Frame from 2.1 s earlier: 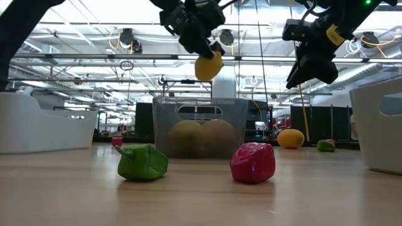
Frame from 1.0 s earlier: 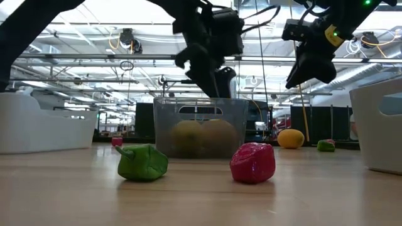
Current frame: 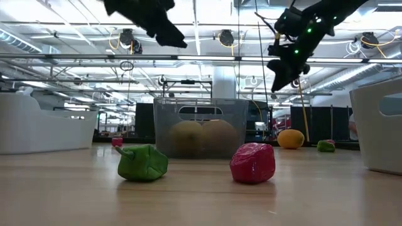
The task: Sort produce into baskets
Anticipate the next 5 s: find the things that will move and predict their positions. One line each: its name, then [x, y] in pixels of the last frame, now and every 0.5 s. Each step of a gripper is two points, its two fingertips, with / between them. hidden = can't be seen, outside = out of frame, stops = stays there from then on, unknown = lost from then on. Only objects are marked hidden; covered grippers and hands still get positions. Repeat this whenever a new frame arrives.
orange fruit: [291, 139] [291, 139] [293, 139] [294, 137] [282, 125] [246, 101] [201, 72] [192, 98] [191, 118] hidden hidden
robot's left gripper: [187, 47]/[184, 39] [195, 60]/[194, 56] [194, 63]/[193, 59] [194, 63]/[193, 60] [193, 65]/[192, 62] [190, 72]/[189, 70] [182, 77]/[182, 77] [179, 84]/[178, 82] [181, 83]/[179, 80] [181, 83]/[179, 80] [187, 68]/[178, 59]
robot's right gripper: [272, 92]/[275, 91] [276, 121]/[282, 120] [287, 145]/[295, 144] [289, 147]/[293, 146] [275, 135]/[277, 136] [249, 107]/[248, 111] [190, 76]/[192, 84] [171, 88]/[179, 88] [174, 114]/[185, 110] [195, 92]/[204, 88] [248, 69]/[240, 75]

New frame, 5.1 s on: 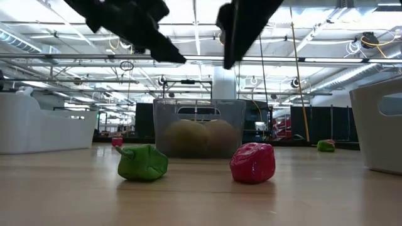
red toy pepper: [252, 163] [252, 163] [252, 163] [252, 163] [269, 102] [333, 38] [368, 24] hidden hidden hidden hidden
robot's left gripper: [186, 61]/[177, 52] [162, 74]/[152, 67] [154, 73]/[143, 67] [150, 75]/[141, 73] [143, 82]/[136, 84] [124, 57]/[122, 58] [118, 55]/[116, 54] [122, 50]/[119, 45] [125, 48]/[122, 46] [131, 49]/[130, 48] [134, 54]/[132, 55]
robot's right gripper: [238, 61]/[229, 69] [256, 65]/[199, 84] [270, 151]/[213, 141] [268, 161]/[233, 153] [265, 120]/[253, 120] [341, 30]/[330, 36] outside outside [365, 41]/[354, 46] [222, 62]/[226, 66] [204, 113]/[213, 116]

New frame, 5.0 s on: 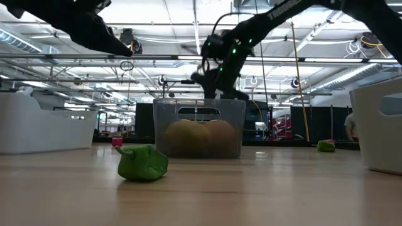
robot's left gripper: [134, 54]/[132, 55] [134, 55]/[132, 55] [135, 54]/[132, 53] [135, 54]/[132, 54] [135, 55]/[132, 54] [135, 55]/[131, 54] [137, 53]/[134, 51] [153, 43]/[153, 39] [163, 49]/[165, 46] stops
robot's right gripper: [204, 113]/[213, 116] [207, 128]/[216, 129] [205, 140]/[215, 139] [210, 149]/[221, 147] [207, 141]/[213, 141] [222, 106]/[225, 105] [272, 86]/[271, 87] [388, 74]/[385, 77] outside outside [346, 104]/[346, 108]

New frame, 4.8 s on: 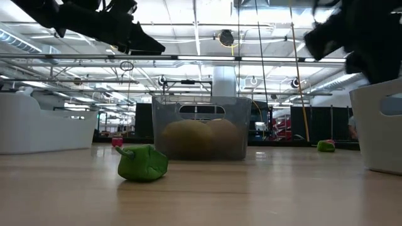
red toy pepper: [329, 144] [329, 144] [329, 144] [329, 145] [330, 145] [330, 145] [330, 145] [330, 145] [330, 145] [330, 145] [329, 129]
robot's left gripper: [162, 52]/[165, 49] [162, 52]/[165, 49] [160, 58]/[163, 56] [160, 59]/[163, 57] stops
robot's right gripper: [391, 95]/[386, 101] [310, 115]/[317, 113] [321, 139]/[331, 137] [325, 149]/[336, 149] [316, 149]/[328, 149] [298, 119]/[302, 119] [333, 125]/[321, 126] [329, 130]/[316, 130] [334, 143]/[321, 142] [340, 152]/[327, 151] [336, 140]/[333, 140]

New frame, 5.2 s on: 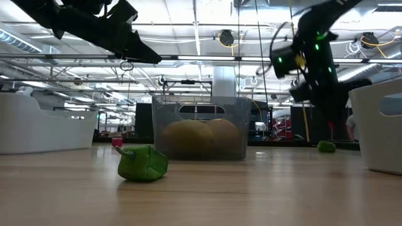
red toy pepper: [329, 122] [328, 73] hidden hidden hidden hidden hidden hidden hidden hidden hidden
red toy pepper: [117, 142] [117, 142] [117, 142] [117, 142] [117, 142] [117, 142] [117, 142] [121, 141] [126, 139] hidden [194, 108]
robot's left gripper: [159, 61]/[162, 59] [159, 61]/[162, 59] [159, 61]/[162, 59] [154, 71]/[157, 70] [122, 101]/[135, 100] [110, 134]/[125, 137] [109, 145]/[124, 148] [116, 146]/[122, 148] [148, 135]/[150, 136] [186, 116]/[187, 115] [199, 105]/[198, 104]
robot's right gripper: [337, 127]/[334, 127] [323, 78]/[324, 82] outside outside [332, 86]/[324, 89] [319, 83]/[307, 85] [315, 81]/[302, 83] [306, 76]/[294, 80] [292, 80]/[289, 84] [298, 96]/[301, 96] [292, 97]/[295, 97]

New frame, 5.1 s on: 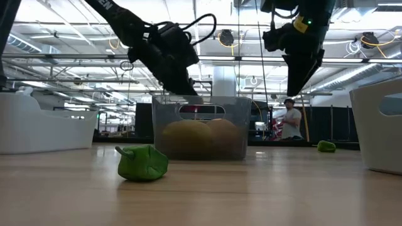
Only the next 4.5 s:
robot's left gripper: [202, 103]/[200, 102] [234, 50]/[229, 47] outside outside outside [263, 35]/[266, 21] [38, 31]/[2, 7] outside outside outside
robot's right gripper: [291, 96]/[294, 96] [294, 76]/[298, 78] [293, 54]/[298, 58] [298, 55]/[302, 60] [298, 56]/[301, 59] [297, 54]/[299, 58] [273, 13]/[270, 28] outside/[261, 15] outside/[273, 9] outside/[274, 8]

